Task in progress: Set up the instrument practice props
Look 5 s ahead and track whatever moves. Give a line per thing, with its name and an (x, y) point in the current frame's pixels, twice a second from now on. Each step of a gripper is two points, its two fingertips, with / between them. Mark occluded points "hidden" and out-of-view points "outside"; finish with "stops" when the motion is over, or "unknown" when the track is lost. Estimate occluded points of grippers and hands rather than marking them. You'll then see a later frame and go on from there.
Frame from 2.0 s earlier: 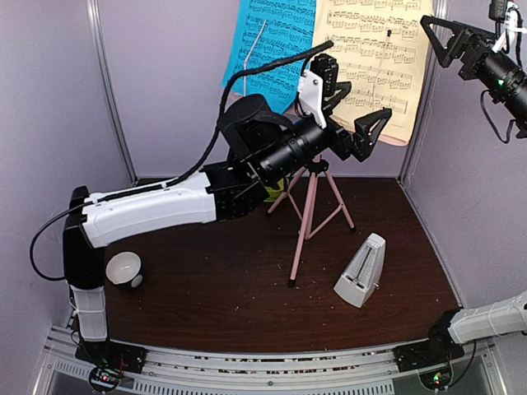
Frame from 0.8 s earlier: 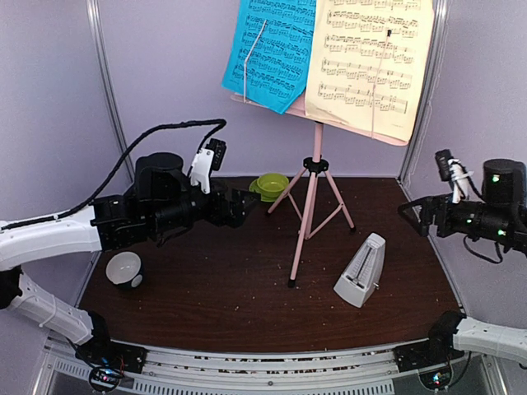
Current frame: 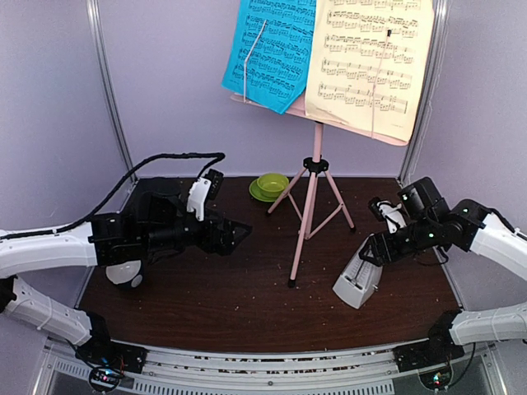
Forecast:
white metronome: (359, 274) (334, 284) (316, 290) stops
clear plastic metronome cover: (359, 267) (332, 275) (308, 282) (307, 282) (307, 282) (306, 281) (291, 279) (233, 272) (189, 299) stops
robot's left gripper: (224, 217)/(250, 229) (243, 236)/(264, 258) (294, 263)/(316, 291) (309, 260)/(326, 283) (313, 257)/(324, 272) (316, 258)/(324, 271) (297, 252)/(305, 265) (225, 245)/(235, 251) (191, 271)/(202, 275) (190, 274)/(203, 278) (198, 249)/(220, 257)
robot's right gripper: (360, 256)/(378, 249) (338, 258)/(354, 254) (310, 252)/(338, 251) (326, 253)/(344, 257) (323, 256)/(334, 260) (327, 256)/(336, 258) (329, 255)/(338, 257) (327, 254)/(336, 256) (326, 253)/(340, 255) (330, 240)/(356, 245) (320, 251)/(351, 254)

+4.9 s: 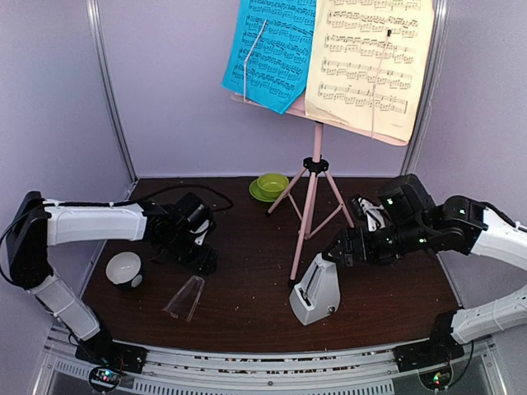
white metronome: (317, 290) (317, 290) (317, 290) (315, 291) (291, 290) (259, 284) (256, 276) (256, 272) (257, 269) (259, 265) (267, 260)
robot's left gripper: (193, 262)/(215, 270) (232, 250)/(251, 269) (320, 249)/(337, 282) (328, 262)/(339, 282) (297, 264)/(309, 282) (248, 244)/(266, 256) (249, 237)/(266, 251) (251, 238)/(268, 253) (252, 236)/(268, 252) (256, 229)/(273, 246) (263, 225)/(279, 241)
robot's right gripper: (324, 255)/(352, 257) (320, 241)/(356, 250) (364, 249)/(390, 260) (366, 262)/(387, 270) (356, 263)/(375, 268) (309, 283)/(327, 278) (278, 296)/(288, 292) (269, 292)/(276, 289) (279, 285)/(286, 282) (274, 293)/(279, 291) (285, 288)/(288, 286)

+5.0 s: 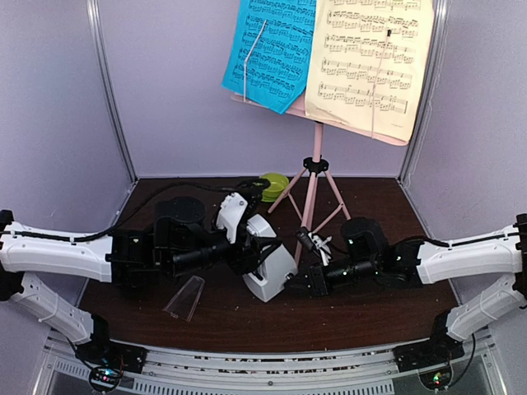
white metronome: (267, 260) (265, 264) (265, 260) (257, 249) (250, 239) (249, 248) (253, 268) (261, 276) (265, 281) stops
robot's left gripper: (263, 225)/(279, 241) (265, 230)/(281, 246) (263, 228)/(280, 244) (252, 211)/(270, 227) (241, 208)/(260, 224) (242, 216)/(262, 229) (241, 234)/(264, 238) (244, 245)/(267, 243) (245, 244)/(285, 242) (184, 227)/(218, 218) (174, 266)/(200, 274)
robot's right gripper: (285, 288)/(288, 286) (285, 284)/(289, 282) (285, 284)/(286, 284) (277, 261)/(278, 261) (272, 251)/(272, 252) (279, 248)/(279, 260) (296, 235)/(305, 251) (303, 238)/(318, 247) (307, 234)/(332, 245) (264, 244)/(298, 246) (245, 260)/(279, 253)

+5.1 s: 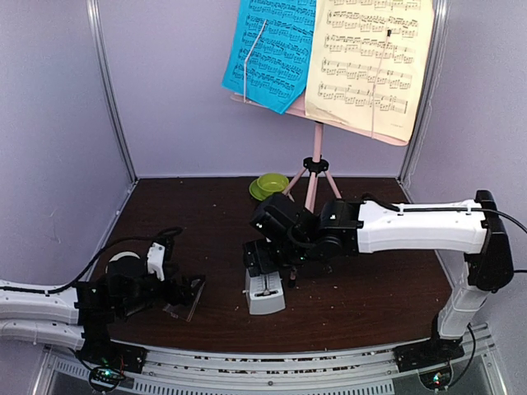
robot's left gripper: (179, 266)/(204, 277) (216, 267)/(234, 292) (235, 281)/(248, 312) (247, 279)/(260, 306) (247, 284)/(254, 296) (219, 250)/(241, 268) (212, 251)/(236, 266) (232, 256)/(255, 278) (234, 253)/(258, 274) (227, 254)/(250, 274) (232, 260)/(250, 277)
robot's right gripper: (246, 261)/(278, 254) (257, 259)/(276, 251) (268, 262)/(284, 252) (269, 264)/(284, 254) (270, 259)/(286, 251) (263, 250)/(283, 245) (239, 245)/(276, 242) (273, 258)/(299, 251) (268, 291)/(288, 281) (258, 298)/(277, 287) (259, 260)/(282, 252)

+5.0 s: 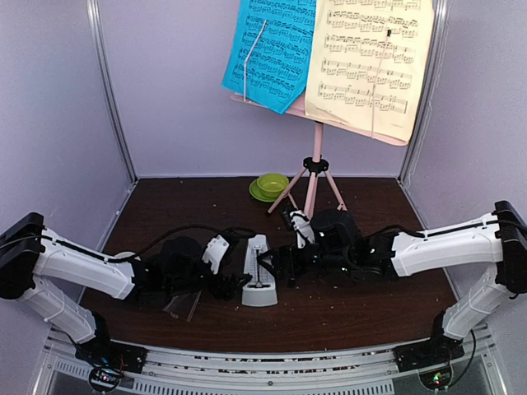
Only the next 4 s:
robot's left gripper: (232, 260)/(250, 277) (233, 263)/(250, 278) (236, 264)/(252, 279) (234, 261)/(253, 278) (205, 248)/(231, 259) (158, 236)/(185, 237) (149, 183)/(179, 181) (143, 211)/(171, 209) (145, 262)/(172, 258)
robot's right gripper: (258, 260)/(282, 252) (257, 260)/(281, 252) (263, 259)/(280, 253) (265, 261)/(286, 253) (297, 265)/(320, 260) (312, 225)/(343, 221) (348, 190)/(378, 192) (361, 224)/(387, 224) (353, 253)/(378, 254)

